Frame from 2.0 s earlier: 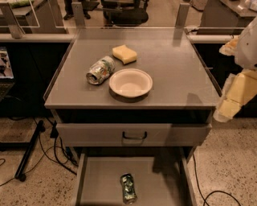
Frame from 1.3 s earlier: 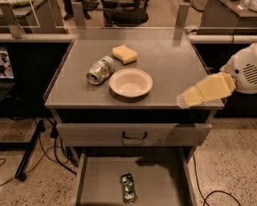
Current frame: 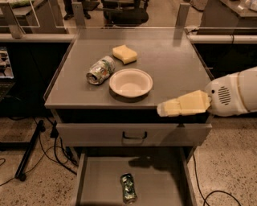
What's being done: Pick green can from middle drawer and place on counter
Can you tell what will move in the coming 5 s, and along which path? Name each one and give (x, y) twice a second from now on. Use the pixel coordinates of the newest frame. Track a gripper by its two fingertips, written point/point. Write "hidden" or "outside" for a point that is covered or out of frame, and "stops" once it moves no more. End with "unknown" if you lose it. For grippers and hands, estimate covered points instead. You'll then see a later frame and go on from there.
robot gripper with yellow fingers: (159, 110)/(172, 108) (153, 122)/(166, 120) (147, 133)/(161, 132) (135, 150)/(149, 149) (122, 167)/(138, 166) (113, 181)/(129, 179) (112, 184)/(128, 182) (111, 184)/(128, 182) (110, 179)/(128, 179) (108, 175)/(129, 176) (106, 177)/(130, 178)

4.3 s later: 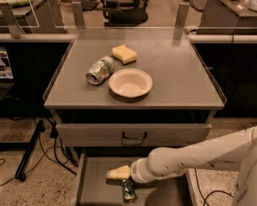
green can: (128, 188) (128, 188) (128, 188) (128, 188) (128, 188) (130, 189) (133, 190) (134, 191) (131, 190) (127, 179) (139, 164)
robot gripper with yellow fingers: (108, 175)/(128, 175) (107, 176)/(130, 177) (106, 179)/(133, 180) (106, 182)/(137, 183) (109, 184)/(141, 186) (114, 187)/(143, 188) (124, 188)/(141, 188) (126, 188)/(141, 188) (124, 188)/(138, 188) (120, 178)/(133, 178) (133, 162)/(143, 164)

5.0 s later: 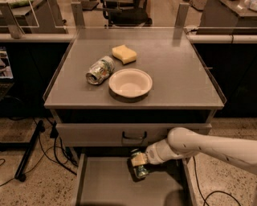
green can: (139, 164) (146, 176) (153, 188) (155, 187) (164, 182) (172, 178) (174, 177) (184, 172) (198, 159) (209, 141) (211, 137)
robot gripper with yellow fingers: (133, 162)/(143, 164) (139, 175)/(150, 175) (146, 188)/(156, 186) (147, 186)/(158, 185) (155, 181)/(166, 180) (162, 178)/(172, 176) (164, 177)/(174, 175) (173, 171)/(182, 169) (185, 158)/(194, 155) (194, 140)/(203, 137) (196, 136)/(205, 133)

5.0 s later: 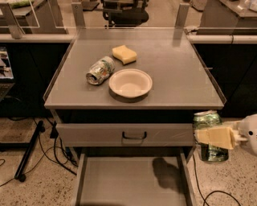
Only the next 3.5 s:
green can: (211, 137) (209, 126) (203, 100) (193, 76) (183, 64) (176, 58) (176, 58) (170, 72)
robot gripper with yellow fingers: (196, 136)/(205, 133) (194, 125)/(203, 122) (190, 100)/(199, 97) (182, 76)/(191, 74) (172, 63)/(181, 62) (166, 56)/(175, 56) (166, 57)/(175, 56) (161, 54)/(176, 56)

